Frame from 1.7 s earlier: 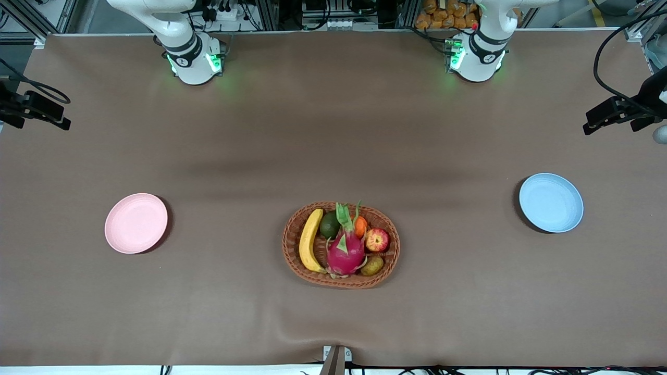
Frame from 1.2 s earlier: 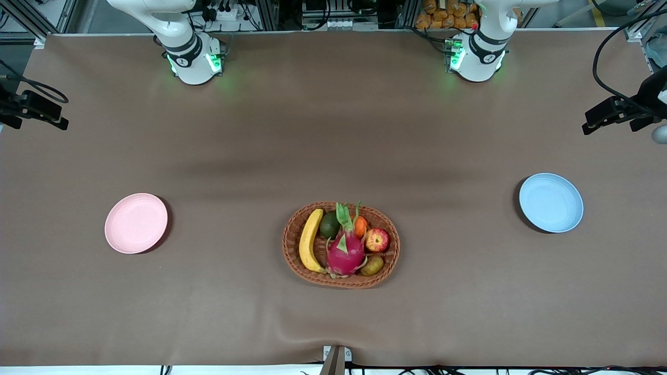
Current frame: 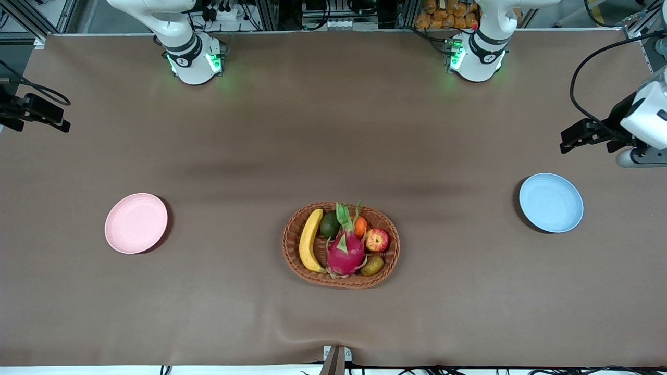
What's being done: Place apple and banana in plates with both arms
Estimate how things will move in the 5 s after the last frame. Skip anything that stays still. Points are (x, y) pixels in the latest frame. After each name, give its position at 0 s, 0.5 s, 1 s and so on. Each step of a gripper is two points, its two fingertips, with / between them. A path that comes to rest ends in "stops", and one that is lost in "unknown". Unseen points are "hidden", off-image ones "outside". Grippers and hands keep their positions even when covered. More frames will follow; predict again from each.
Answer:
robot's left gripper: (563, 150)/(606, 149) (535, 178)/(576, 179) (490, 207)/(528, 209) (438, 222)/(472, 228) (407, 226)/(437, 240) (388, 232)/(415, 248) (377, 233)/(402, 251) (371, 233)/(396, 252) (366, 232)/(389, 250) stops
robot's right gripper: (25, 128)/(67, 128) (33, 132)/(75, 132) (36, 136)/(78, 133) (38, 150)/(79, 147) (55, 171)/(93, 167) (89, 189)/(127, 181) (107, 219)/(144, 210) (113, 219)/(150, 210) stops

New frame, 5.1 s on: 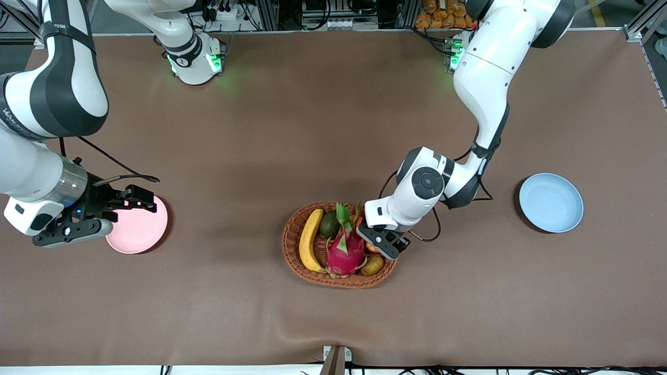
red-yellow apple: (376, 241) (376, 242) (380, 242) (388, 241) (443, 238) (501, 222) (539, 211) (551, 203) (555, 198) stops
robot's left gripper: (366, 234)/(385, 249) (366, 235)/(383, 249) (363, 237)/(381, 252) (378, 234)/(398, 248) (434, 234)/(458, 244) (498, 217)/(521, 222) (528, 208)/(551, 211) (553, 197)/(577, 200) (547, 197)/(569, 199) (543, 199)/(568, 201) (554, 201)/(585, 204)
robot's right gripper: (118, 218)/(154, 209) (119, 218)/(154, 209) (119, 217)/(154, 209) (119, 216)/(155, 208) (121, 213)/(157, 204) (163, 229)/(194, 222) (229, 237)/(258, 239) (276, 236)/(301, 240) (289, 243)/(309, 247) (296, 242)/(315, 246) (299, 242)/(318, 246)

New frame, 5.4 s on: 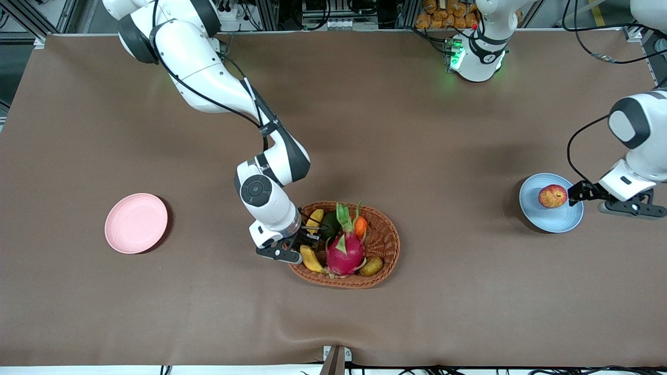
yellow banana: (311, 242) (309, 244) (260, 244) (195, 244) (144, 225) (132, 220) (124, 218) stops
robot's left gripper: (573, 205)/(607, 210) (583, 214)/(621, 221) (585, 216)/(627, 224) (565, 200)/(607, 205) (581, 179)/(625, 182) (591, 159)/(638, 162) (601, 136)/(649, 138) (592, 128)/(640, 128) (602, 129)/(649, 127) stops
robot's right gripper: (300, 245)/(314, 247) (299, 247)/(311, 249) (267, 251)/(280, 252) (186, 253)/(200, 253) (129, 230)/(142, 230) (112, 221)/(124, 221) (112, 221)/(124, 222) (94, 222)/(124, 223) (72, 201)/(108, 199) (39, 161)/(80, 158) (32, 128)/(72, 129)

